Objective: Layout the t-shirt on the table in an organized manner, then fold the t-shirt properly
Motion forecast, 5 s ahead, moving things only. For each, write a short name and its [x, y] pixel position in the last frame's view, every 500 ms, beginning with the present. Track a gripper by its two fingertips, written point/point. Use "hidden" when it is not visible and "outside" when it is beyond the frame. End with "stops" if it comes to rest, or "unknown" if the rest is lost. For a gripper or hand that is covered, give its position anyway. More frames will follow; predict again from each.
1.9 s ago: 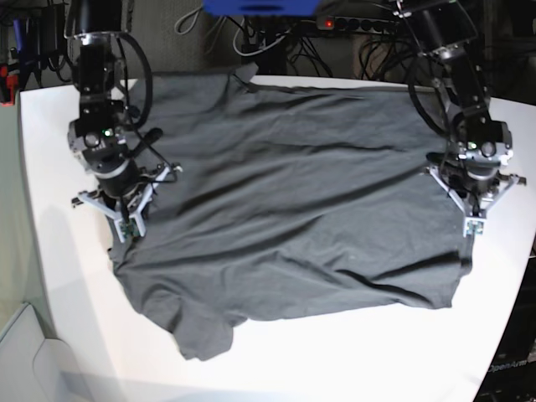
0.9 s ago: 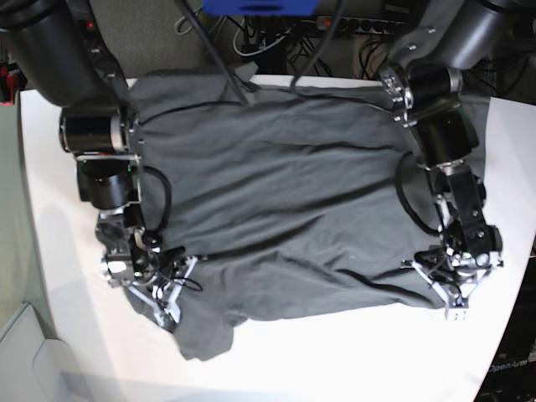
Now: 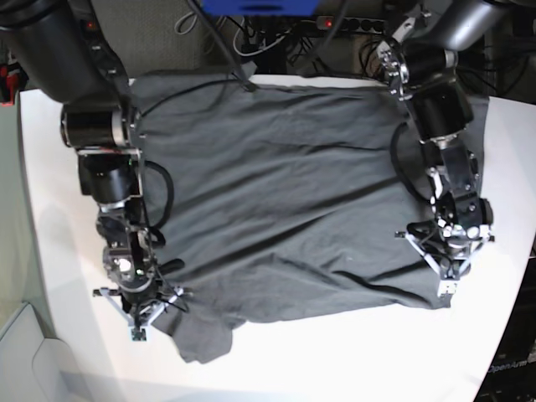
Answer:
robot's left gripper: [437, 248]/[429, 248] [421, 250]/[414, 250] [426, 265]/[419, 266] [411, 299]/[404, 299] [447, 263]/[439, 262] [482, 168]/[460, 161] [534, 107]/[507, 107] [504, 108]/[475, 112] [502, 114]/[475, 120] [499, 116]/[472, 122] [482, 127]/[480, 128]
robot's right gripper: [153, 313]/[152, 313] [149, 297]/[148, 297] [139, 259]/[137, 259] [131, 205]/[130, 206] [131, 189]/[120, 191] [144, 161]/[116, 169] [143, 141]/[116, 150] [136, 131]/[110, 140] stops

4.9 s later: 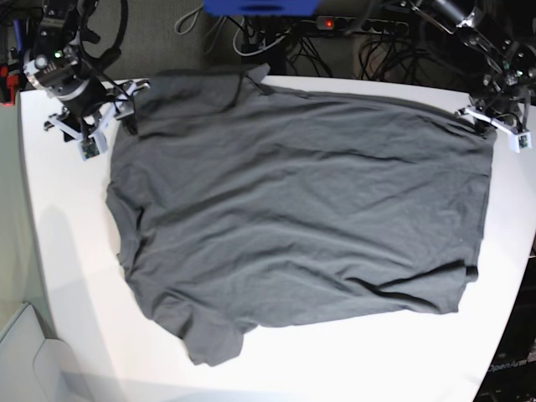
grey t-shirt: [288, 205] [288, 205] [287, 205] [287, 205] [288, 204] [285, 206] [285, 206] [284, 221] [283, 232] [283, 236] [284, 241]
robot's left gripper: [485, 125]/[478, 127] [481, 130]/[479, 130] [481, 127]/[479, 128] [481, 127]/[480, 127] [496, 125]/[495, 125] [509, 131]/[507, 131] [508, 130]/[507, 130] [510, 143]/[508, 144] [505, 165]/[503, 165] [490, 183]/[489, 183] [491, 196]/[490, 196]
robot's right gripper: [137, 131]/[111, 141] [143, 112]/[118, 123] [152, 102]/[127, 112] [142, 108]/[139, 109] [130, 117]/[128, 118] [101, 125]/[99, 125] [111, 127]/[109, 128] [108, 149]/[105, 149] [113, 187]/[111, 188] [118, 198]/[116, 199] [125, 224]/[123, 225]

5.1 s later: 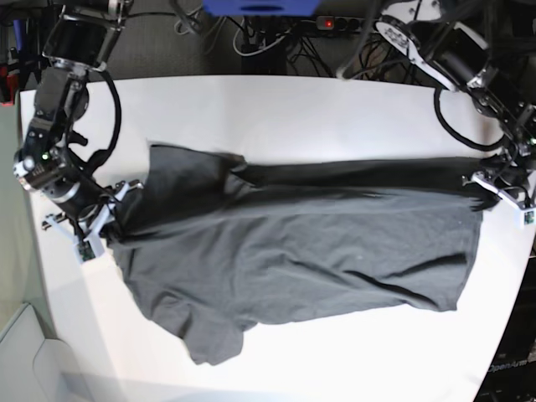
robot's left gripper: [491, 195]/[490, 195] [497, 192]/[495, 192] [497, 192]/[495, 192] [510, 181]/[479, 187] [509, 165]/[471, 171] [493, 158]/[455, 163] [489, 163]/[452, 170] [489, 163]/[452, 170] [489, 163]/[452, 170] [489, 162]/[453, 169] [485, 167]/[448, 172]
robot's right gripper: [124, 234]/[122, 235] [139, 230]/[137, 230] [138, 242]/[136, 243] [150, 231]/[126, 242] [164, 173]/[139, 187] [168, 155]/[144, 168] [181, 160]/[159, 172] [163, 205]/[162, 206] [164, 237]/[163, 238] [153, 220]/[128, 233] [149, 201]/[123, 213]

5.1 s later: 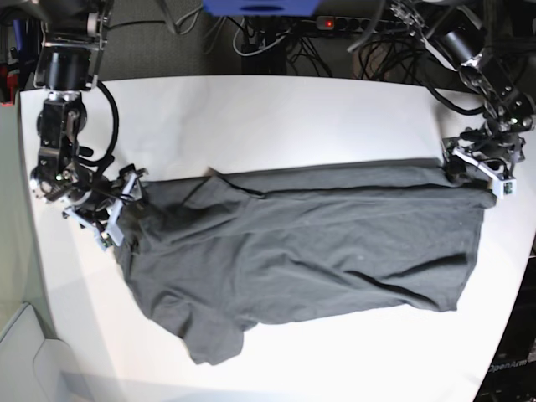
grey t-shirt: [286, 245] [286, 245] [284, 243] [273, 222] [266, 210] [266, 210] [266, 210] [267, 210] [270, 204] [279, 190] [280, 184]
robot's left gripper: [483, 168]/[446, 173] [483, 168]/[446, 173] [465, 170]/[464, 170] [482, 141]/[481, 141] [488, 136]/[488, 136] [512, 174]/[473, 176] [483, 174]/[446, 179] [466, 177]/[460, 178] [469, 158]/[467, 158] [477, 136]/[476, 136] [484, 125]/[482, 125]
robot's right gripper: [148, 200]/[123, 212] [150, 194]/[125, 205] [138, 190]/[135, 192] [125, 141]/[121, 143] [124, 127]/[121, 130] [124, 129]/[121, 130] [124, 128]/[121, 130] [123, 133]/[120, 135] [124, 128]/[121, 130] [127, 115]/[124, 117] [131, 106]/[127, 108]

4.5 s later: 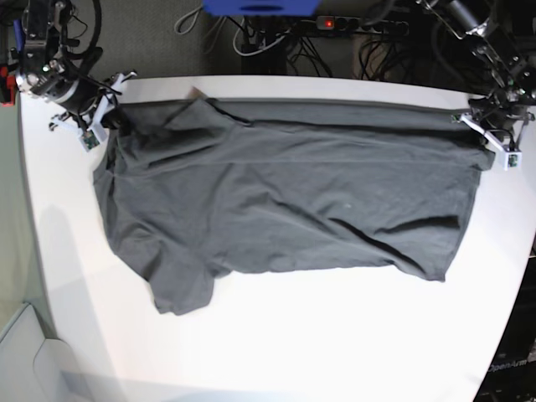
grey t-shirt: [279, 190] [280, 184] [282, 178] stops
robot's left gripper: [477, 136]/[476, 136] [484, 125]/[482, 125] [484, 126]/[482, 126] [497, 126]/[474, 127] [513, 127]/[490, 129] [527, 149]/[502, 151] [520, 210]/[495, 215] [509, 229]/[485, 235] [498, 245]/[475, 251] [469, 251]/[443, 257] [465, 251]/[441, 259]
robot's right gripper: [127, 115]/[124, 117] [131, 106]/[127, 108] [121, 104]/[118, 105] [115, 110]/[104, 115] [114, 117]/[102, 123] [98, 148]/[71, 160] [106, 239]/[81, 250] [141, 242]/[119, 249] [145, 239]/[124, 244] [144, 236]/[142, 237] [146, 235]/[144, 236]

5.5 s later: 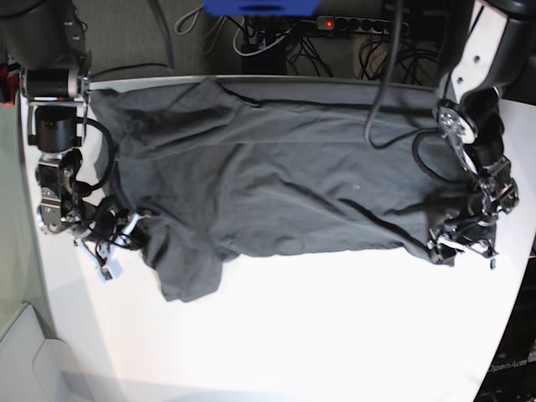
robot's left gripper: [455, 251]/[432, 260] [459, 244]/[450, 248] [455, 244]/[454, 244] [471, 254]/[471, 254] [486, 241]/[486, 241] [474, 250]/[473, 250] [483, 255]/[473, 257] [480, 242]/[459, 250] [483, 235]/[463, 247] [474, 237]/[468, 241] [461, 241]/[459, 242]
robot's right gripper: [146, 235]/[144, 236] [145, 235]/[143, 236] [144, 235]/[142, 236] [138, 229]/[136, 230] [132, 228]/[130, 229] [138, 227]/[136, 228] stops

